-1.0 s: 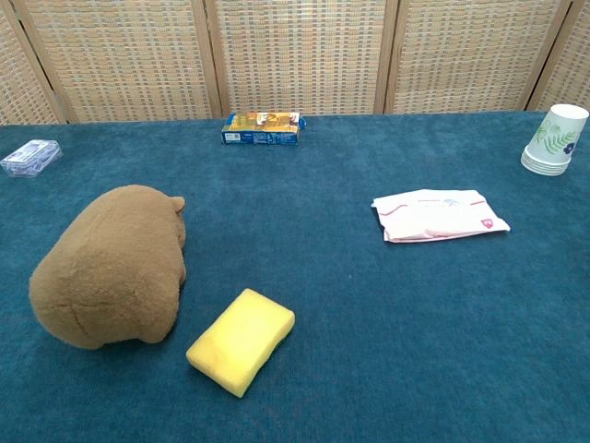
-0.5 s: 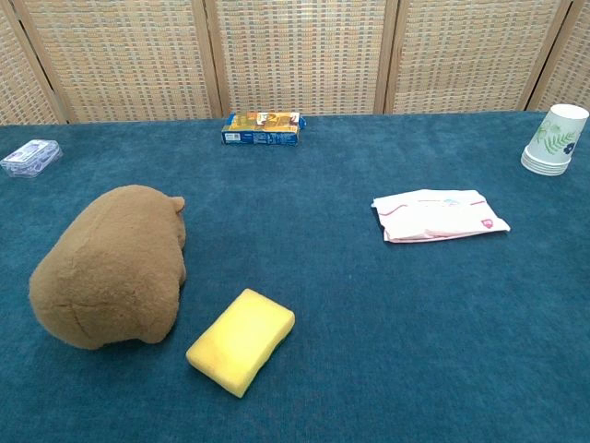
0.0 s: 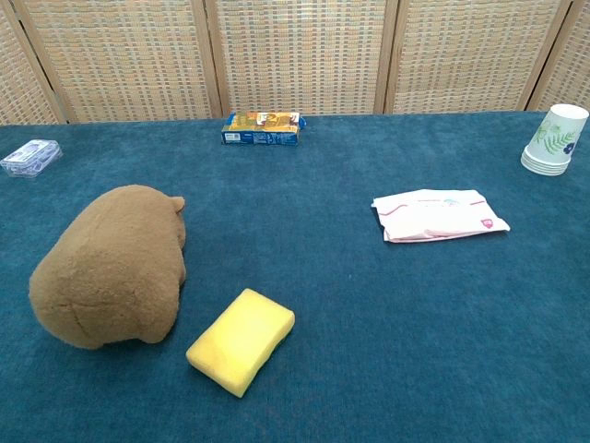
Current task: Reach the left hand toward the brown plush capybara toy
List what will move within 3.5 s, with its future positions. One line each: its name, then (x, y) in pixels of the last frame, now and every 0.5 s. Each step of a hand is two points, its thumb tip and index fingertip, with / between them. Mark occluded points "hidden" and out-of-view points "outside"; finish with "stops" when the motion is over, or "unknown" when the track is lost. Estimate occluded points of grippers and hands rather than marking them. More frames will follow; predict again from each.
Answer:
left robot hand: outside outside outside (18, 165)/(36, 159) (56, 192)/(68, 189) (79, 199)/(89, 197) (98, 201)/(108, 195) (98, 203)/(109, 197)

